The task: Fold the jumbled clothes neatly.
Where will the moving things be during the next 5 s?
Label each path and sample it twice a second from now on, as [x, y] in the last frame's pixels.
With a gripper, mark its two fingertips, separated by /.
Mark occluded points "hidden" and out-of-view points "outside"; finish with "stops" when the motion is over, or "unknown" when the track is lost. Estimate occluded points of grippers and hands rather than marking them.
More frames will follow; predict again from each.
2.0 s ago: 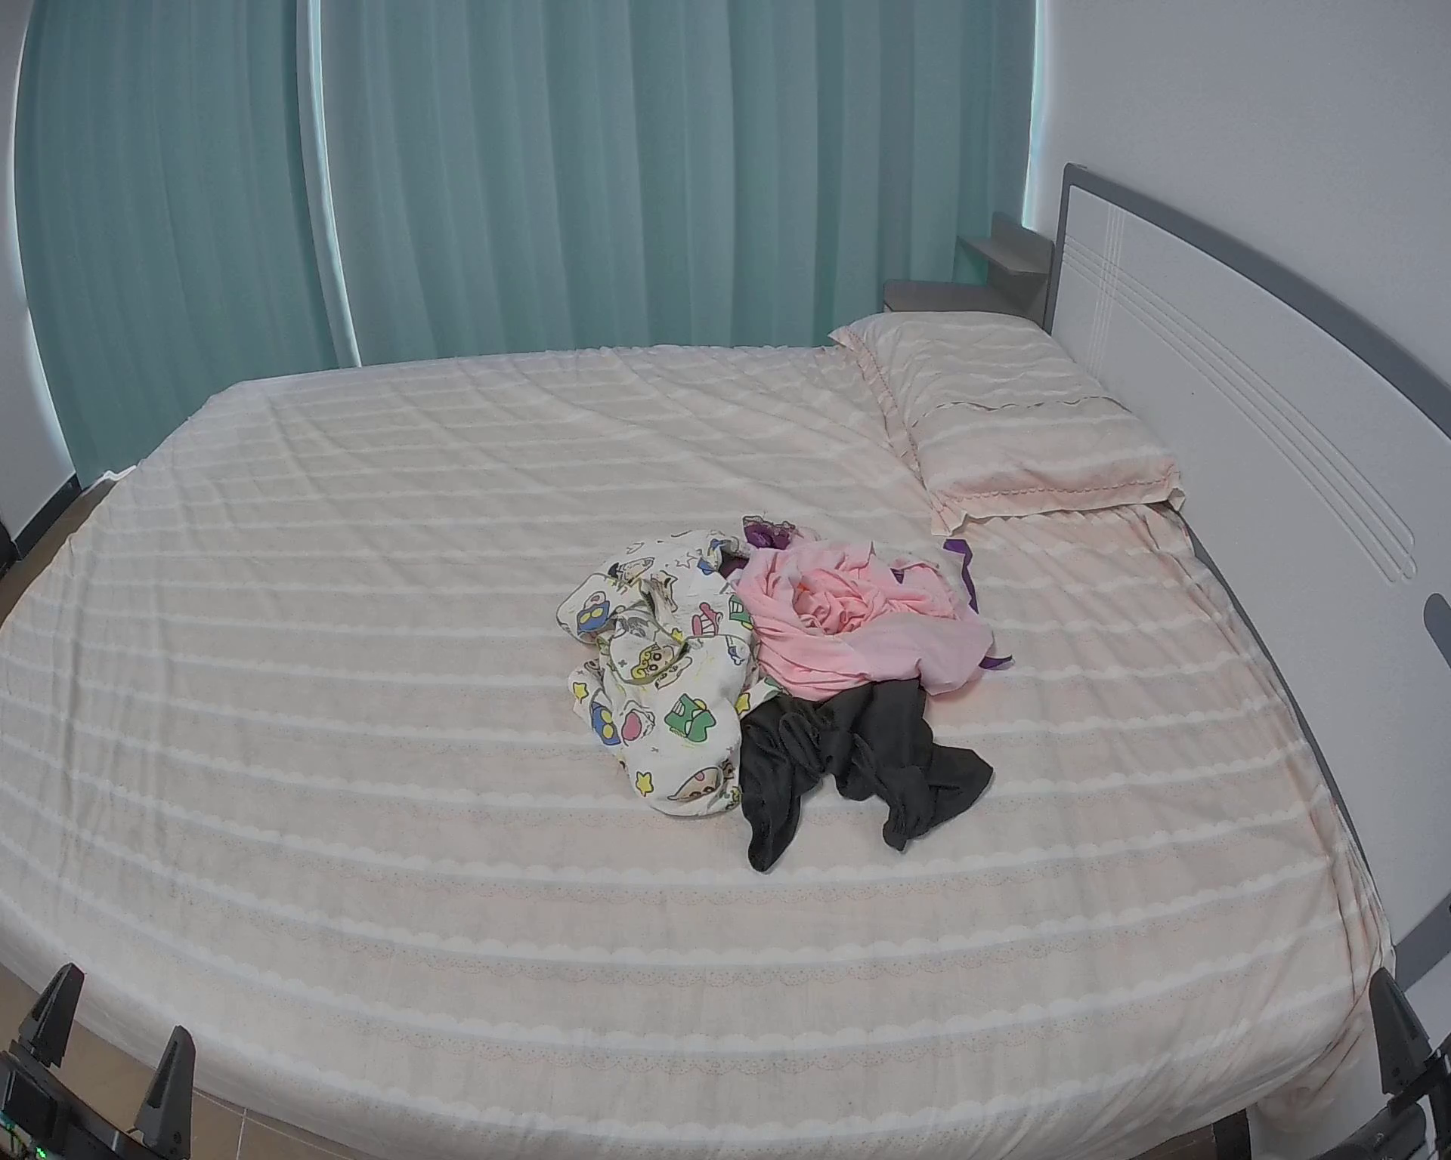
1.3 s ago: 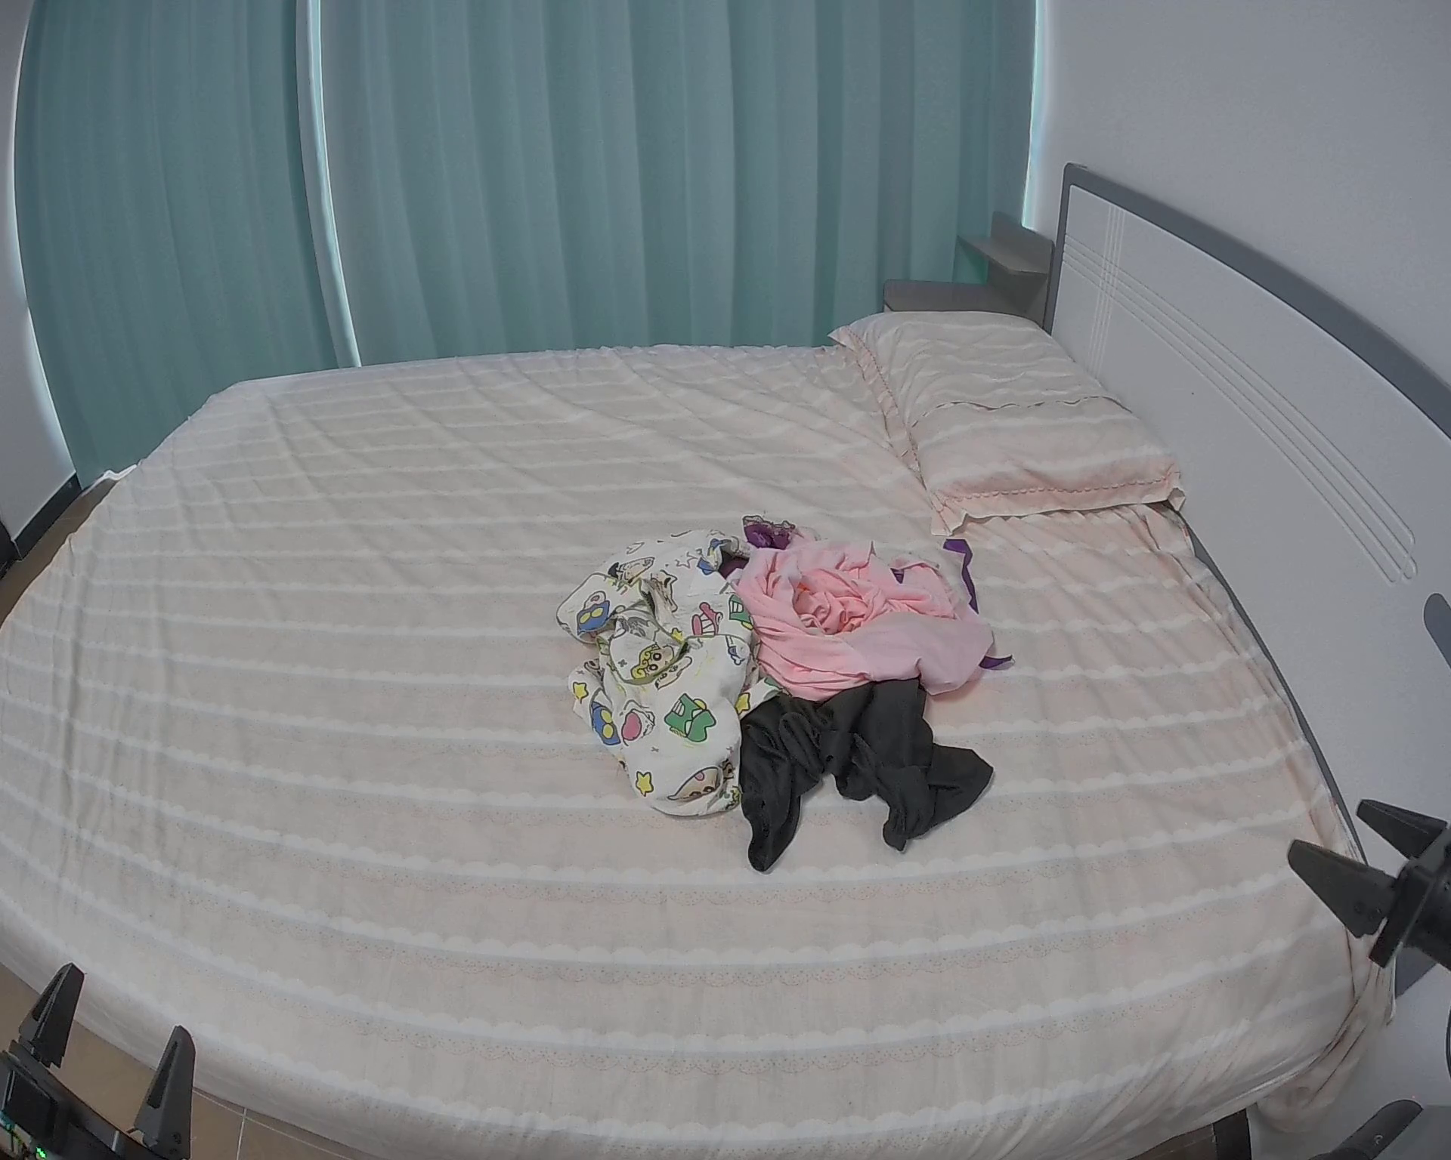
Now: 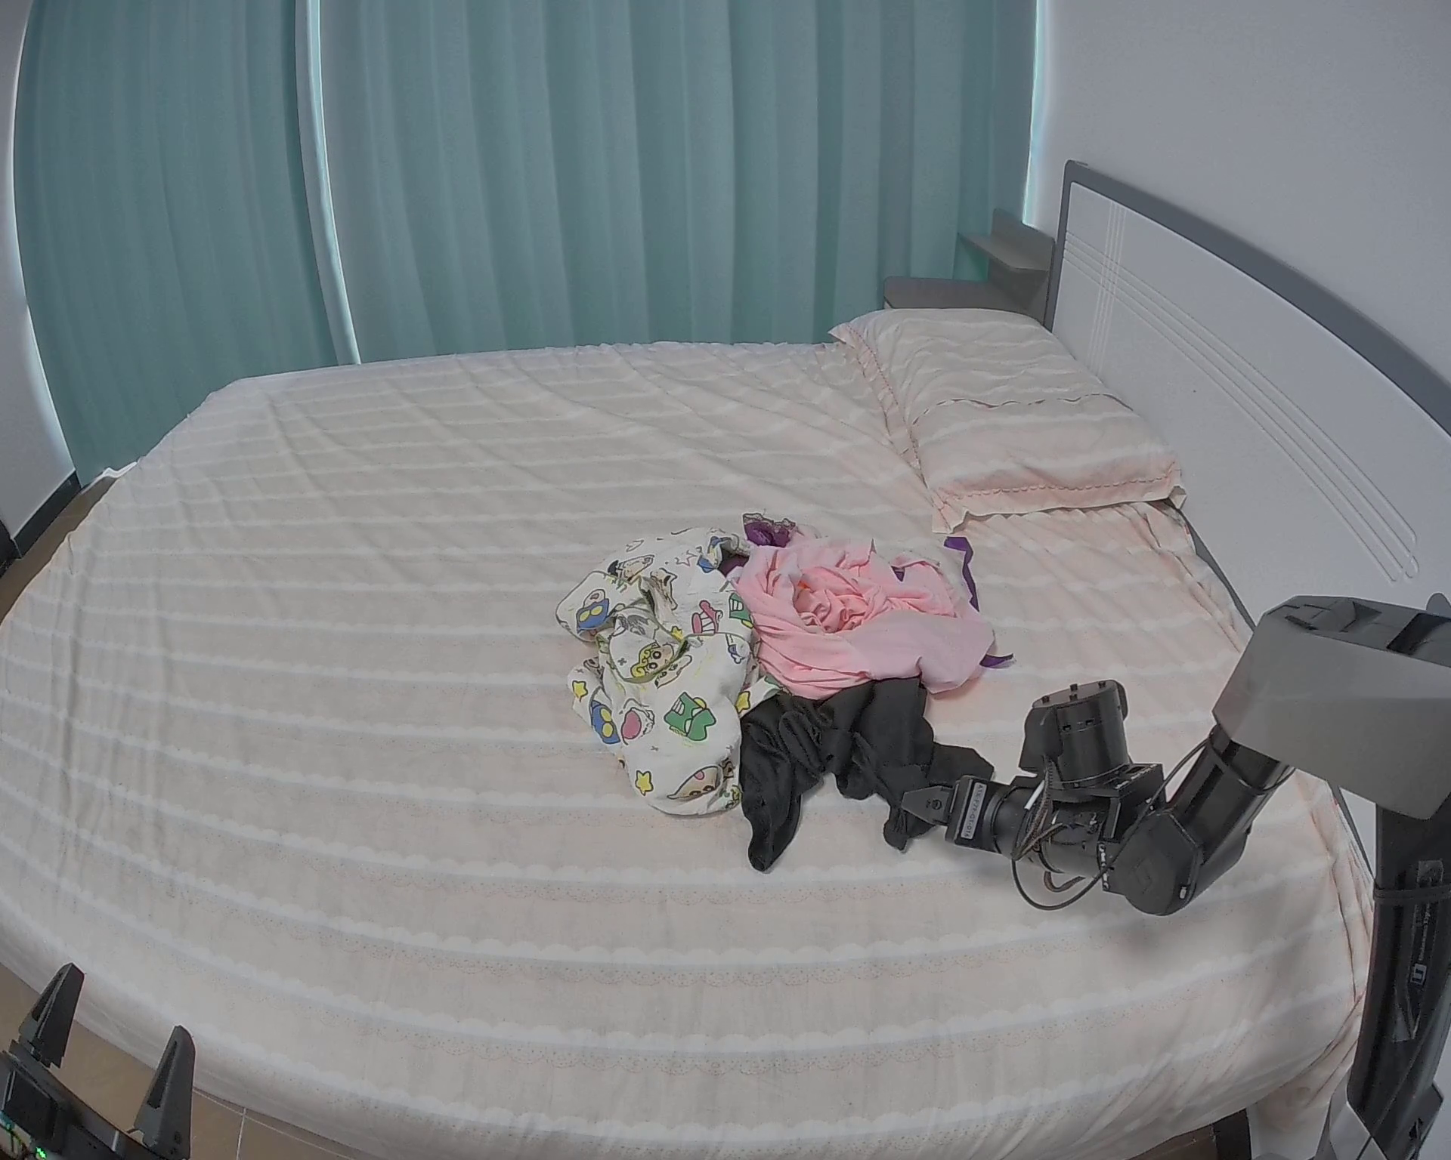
black T-shirt: [857, 752] [856, 752] [856, 753] [865, 759] [873, 765] stops
robot's left gripper: [77, 969]/[180, 1028] [77, 969]/[180, 1028] [77, 969]/[180, 1029] [77, 969]/[180, 1029] [74, 966]/[181, 1030] [28, 895]/[110, 963] [177, 912]/[268, 989] [360, 881]/[460, 921] [565, 843]/[675, 818] [666, 843]/[773, 819] [715, 825]/[816, 800]
robot's right gripper: [910, 797]/[996, 818] [879, 786]/[964, 805] [921, 801]/[935, 804] [965, 839]/[970, 841] [989, 838]/[994, 841] [991, 854]/[996, 858] stops

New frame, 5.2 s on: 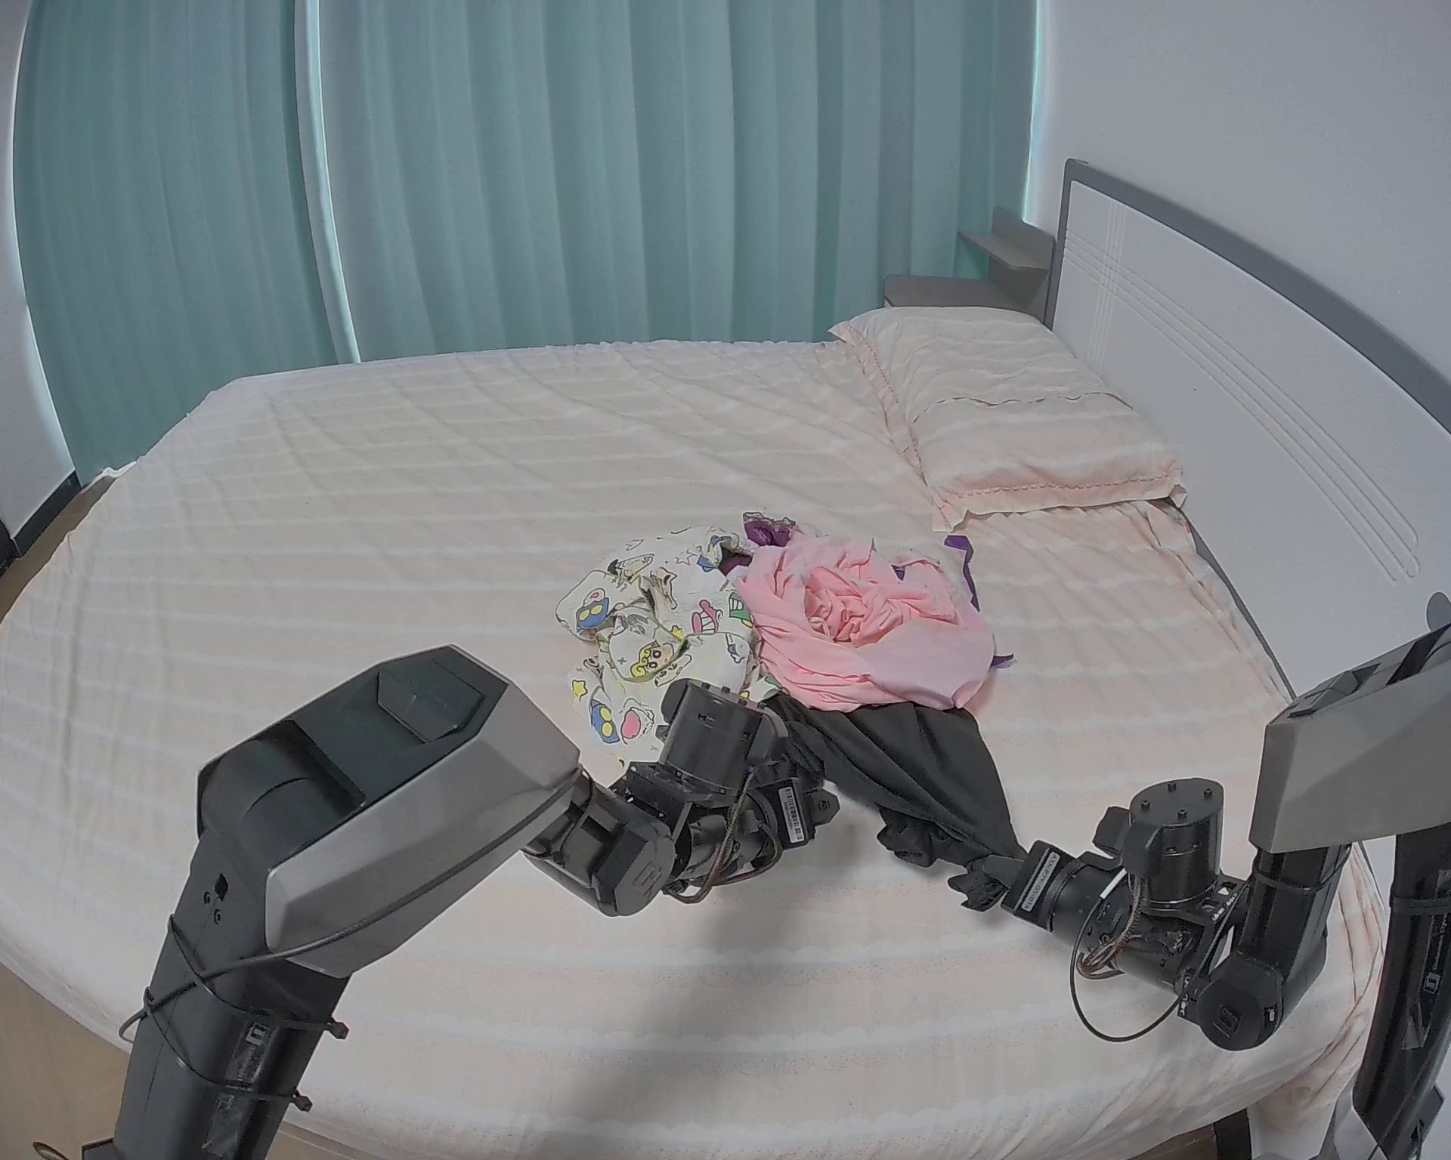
black T-shirt: [880, 775] [880, 775] [872, 777] [855, 797] [836, 823] [820, 844] [816, 852] [816, 825] [815, 820] [825, 827] [835, 836]
pink garment: [864, 628] [864, 628] [864, 631] [864, 635] [865, 638] [866, 640] [866, 634] [857, 600] [862, 596] [920, 594] [991, 593]
robot's left gripper: [728, 829]/[827, 803] [772, 828]/[794, 822] [722, 849]/[728, 847] [682, 693]/[688, 689] [574, 636]/[580, 631] [567, 749]/[572, 744] [566, 766]/[571, 761] [568, 767]/[573, 763] [563, 781]/[568, 776] stops
robot's right gripper: [991, 861]/[996, 863] [991, 863]/[995, 866] [989, 848]/[994, 851] [1038, 665]/[1041, 669] [1096, 569]/[1097, 573] [1046, 706]/[1048, 710] [1043, 729]/[1045, 733] stops

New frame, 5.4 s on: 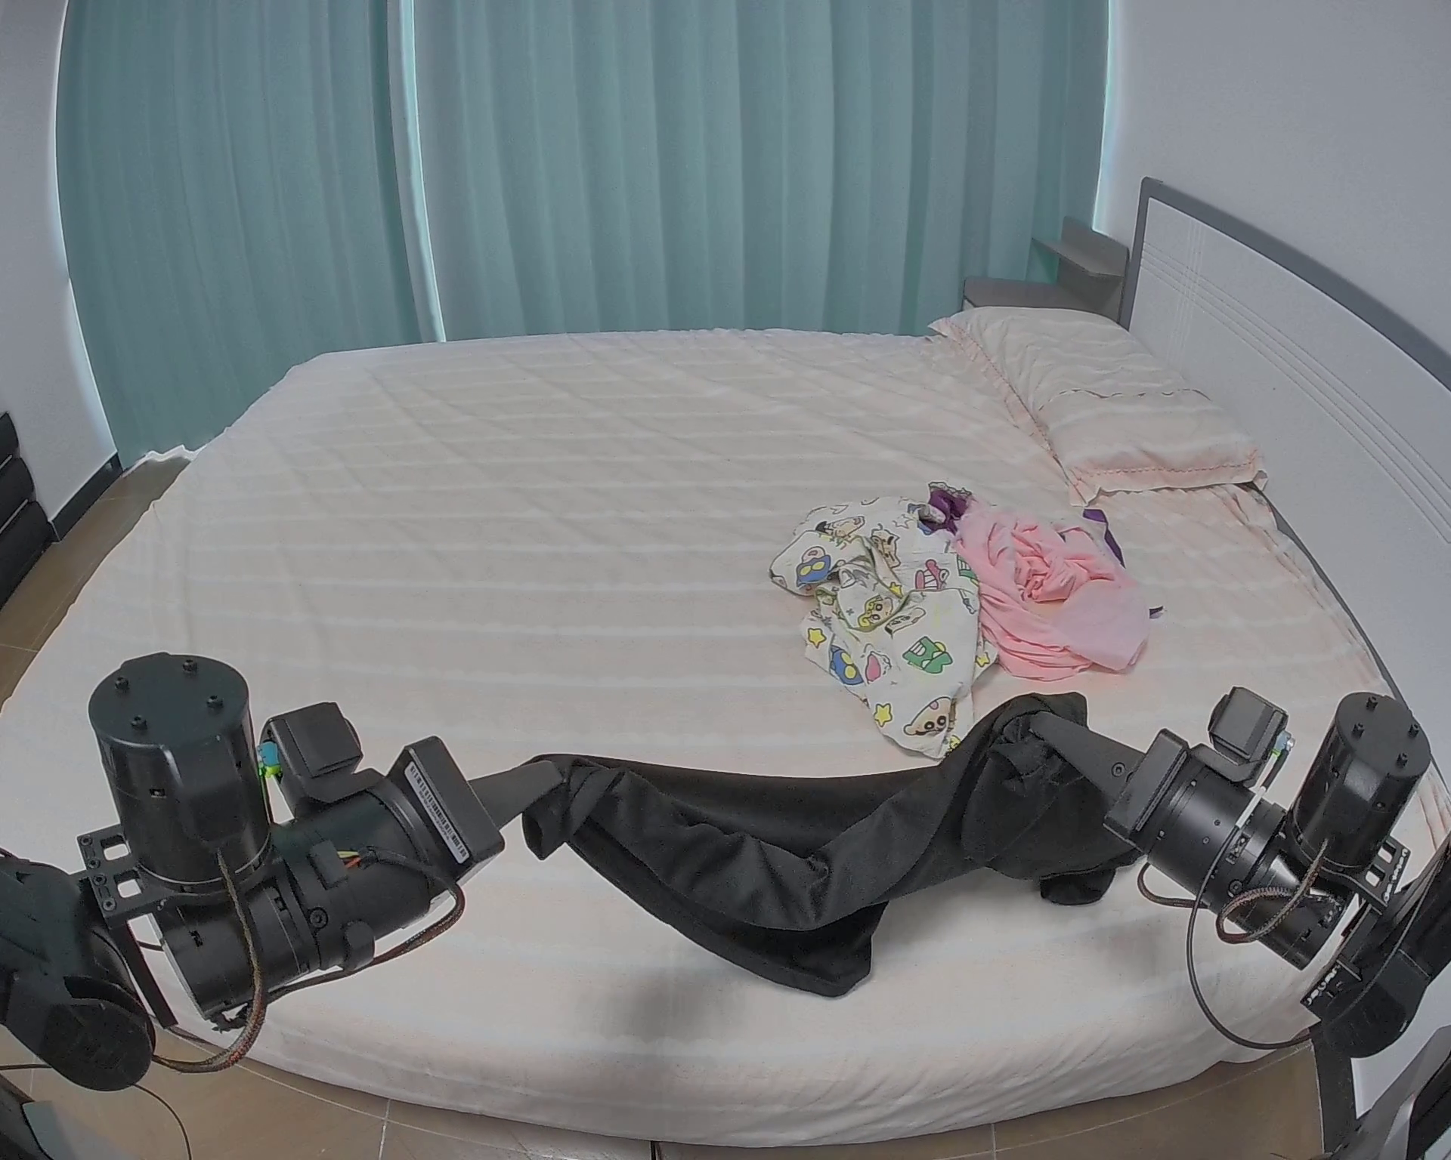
black T-shirt: [843, 843] [840, 853] [837, 864] [836, 872] [843, 875] [846, 890] [861, 846] [884, 765] [862, 696] [843, 692] [845, 768]
pink garment: [1047, 591] [1104, 590] [1161, 588] [1215, 586] [1252, 585] [1251, 578] [1228, 544] [1206, 517] hidden [1225, 541] [1246, 574]
robot's left gripper: [546, 778]/[552, 774] [535, 771]/[540, 766] [529, 767]/[534, 762] [525, 763]/[530, 758] [537, 781]/[542, 776] [550, 830]/[555, 826] [488, 780]/[493, 775] [380, 630]/[383, 623] [397, 551]/[400, 543] [486, 536]/[490, 528] [564, 560]/[568, 554]
robot's right gripper: [1043, 720]/[1046, 722] [1041, 721]/[1044, 724] [1039, 723]/[1042, 725] [1039, 725]/[1042, 727] [1077, 714]/[1080, 717] [1120, 750]/[1122, 753] [1243, 686]/[1241, 688] [1393, 349]/[1389, 358] [1220, 279]/[1220, 288] [1146, 378]/[1148, 384] [1097, 437]/[1100, 442]

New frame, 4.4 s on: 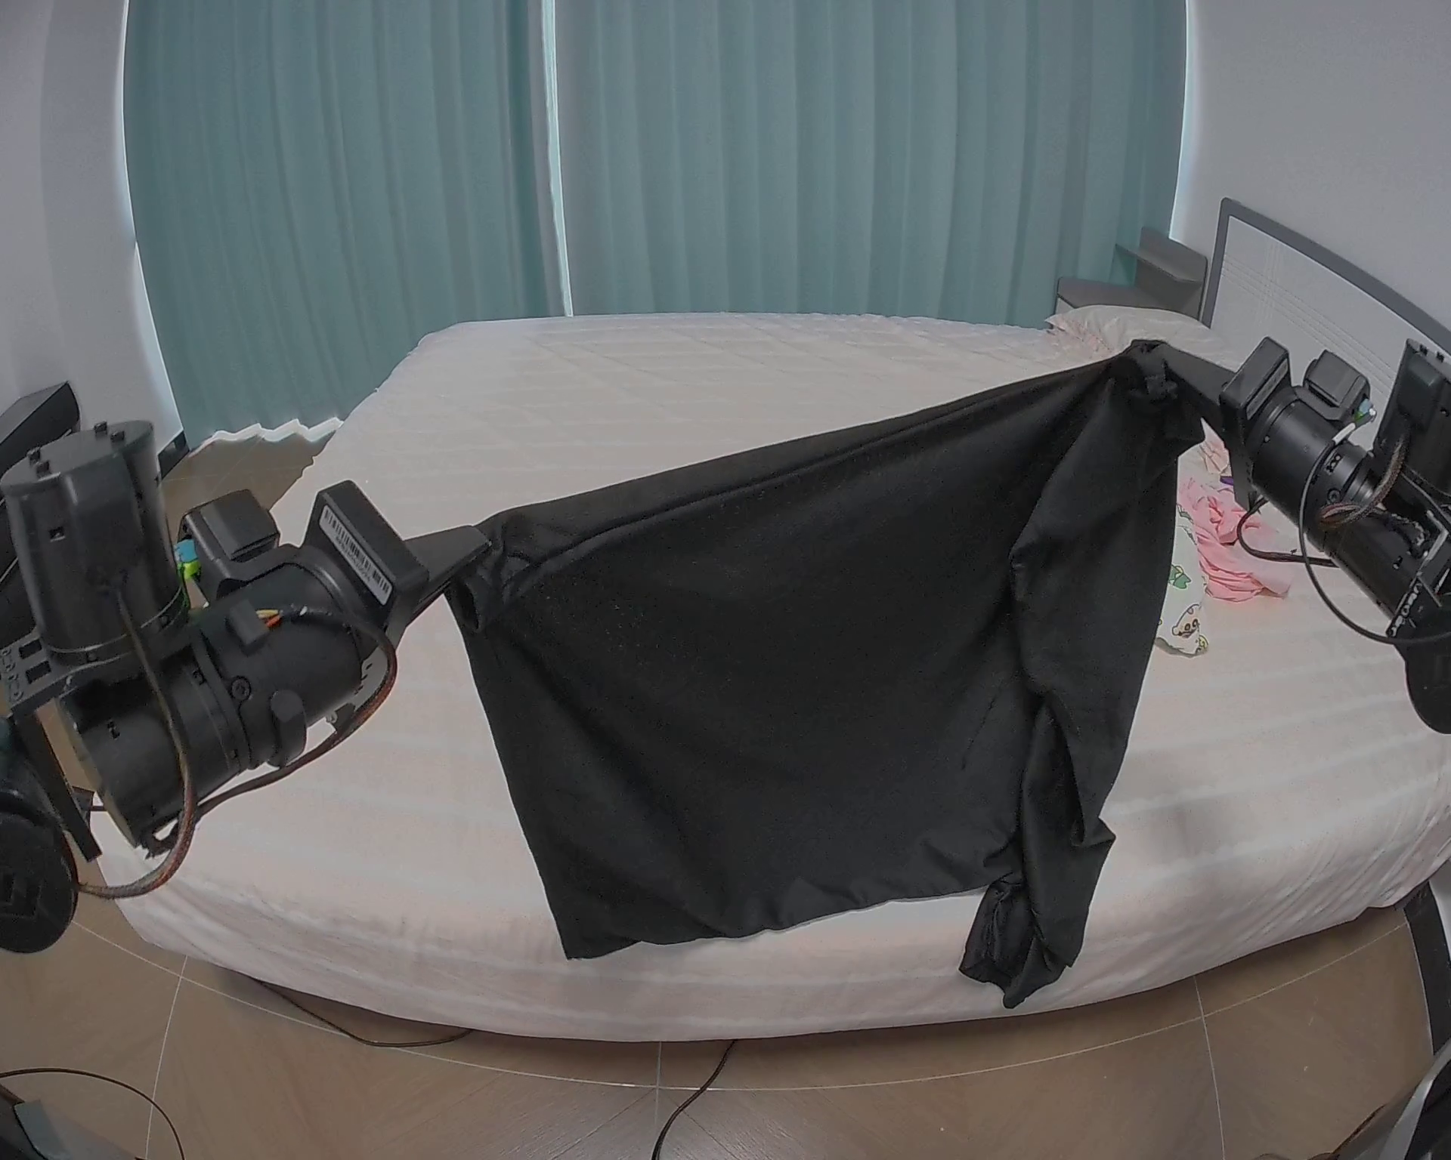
black T-shirt: [843, 680] [843, 749] [848, 834] [838, 882] stops
pink garment: [1220, 535] [1243, 567] [1254, 596] stops
robot's left gripper: [474, 546]/[478, 538] [546, 557]/[551, 551] [610, 610]/[615, 605] [575, 680]/[648, 609] [513, 672]/[585, 606] [497, 772]/[563, 688] [522, 860]/[580, 770] [552, 903]/[604, 810] [551, 911]/[604, 819] stops
robot's right gripper: [1157, 359]/[1159, 366] [1107, 419]/[1110, 424] [1066, 528]/[1069, 533] [1019, 568]/[1071, 628] [1032, 628]/[1084, 685] [1022, 658]/[1083, 714] [950, 749]/[1042, 764] [948, 781]/[1042, 784] [973, 793]/[1014, 792] [1024, 752]/[1029, 753] [1063, 728]/[1067, 729]

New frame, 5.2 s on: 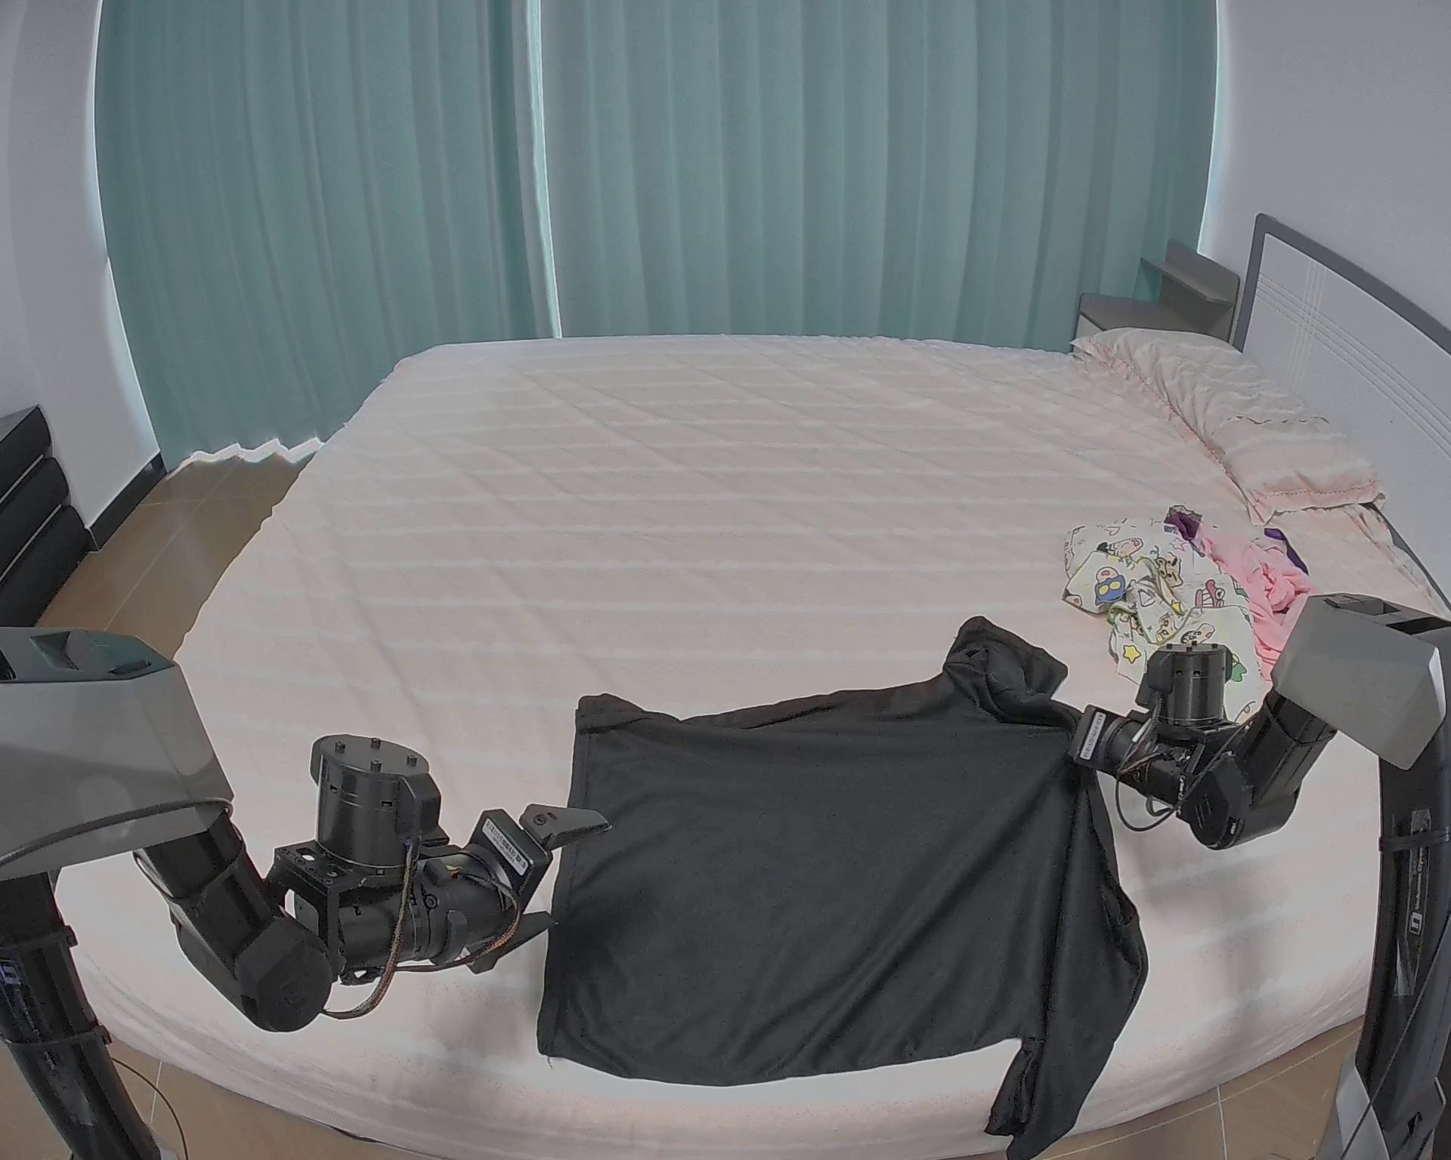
black T-shirt: [843, 881] [850, 879] [856, 877] [858, 876] [860, 875] [862, 870] [862, 849] [863, 828] [862, 811] [853, 812] [843, 816]
pink garment: [1258, 598] [1258, 598] [1258, 598] [1258, 598] [1258, 598] [1258, 596] [1254, 586] [1250, 576] stops
robot's left gripper: [548, 915]/[601, 824] [546, 920]/[599, 830] [548, 917]/[600, 829] [548, 920]/[600, 831] [547, 921]/[599, 833] [536, 939]/[598, 862] [541, 966]/[612, 897] [534, 956]/[620, 899] [565, 952]/[573, 949] [504, 962]/[511, 960] [467, 963]/[502, 950]
robot's right gripper: [1087, 729]/[1091, 730] [1078, 717]/[1133, 748] [1082, 717]/[1142, 751] [1117, 709]/[1175, 746] [1165, 710]/[1215, 754] [1171, 747]/[1220, 797] [1177, 791]/[1215, 852] [1159, 821]/[1199, 881] [1162, 814]/[1202, 874] [1161, 830]/[1204, 886] [1162, 835]/[1205, 890]

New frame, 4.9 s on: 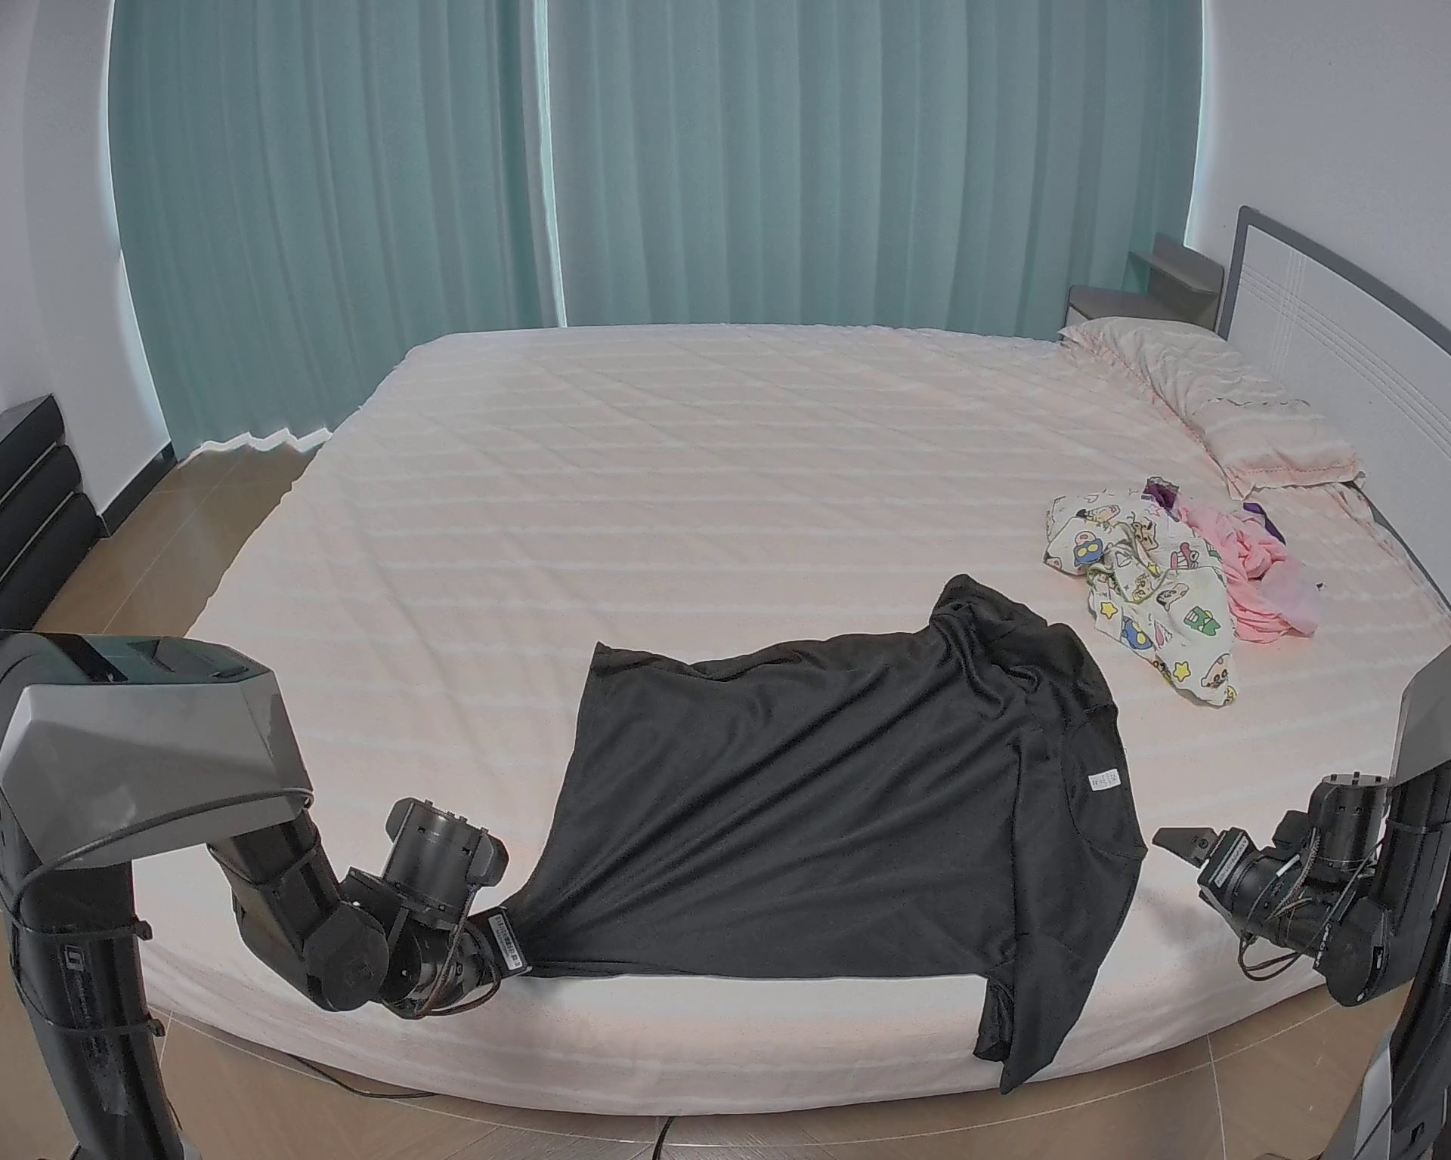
black T-shirt: [843, 816] [842, 816] [843, 816] [821, 832] [794, 853] [766, 875] [776, 876] [793, 874] [800, 872] [803, 851] [807, 820]
pink garment: [1247, 569] [1247, 569] [1249, 569] [1242, 578] [1233, 589] [1224, 600] [1224, 600] [1224, 600] [1224, 600] [1218, 590] [1208, 575]
robot's left gripper: [481, 960]/[491, 956] [479, 968]/[570, 925] [499, 928]/[573, 858] [512, 933]/[588, 863] [513, 927]/[585, 851] [514, 933]/[585, 860] [514, 937]/[586, 863] [514, 941]/[586, 868] [513, 944]/[586, 872] [510, 957]/[584, 887] [484, 960]/[563, 894]
robot's right gripper: [1161, 834]/[1205, 890] [1158, 825]/[1201, 879] [1148, 763]/[1193, 815] [1143, 753]/[1194, 797] [1071, 774]/[1129, 807] [1020, 803]/[1082, 827] [1077, 826]/[1080, 827] [1131, 788]/[1135, 790] [1113, 754]/[1158, 781] [1147, 780]/[1198, 816] [1149, 834]/[1200, 870]

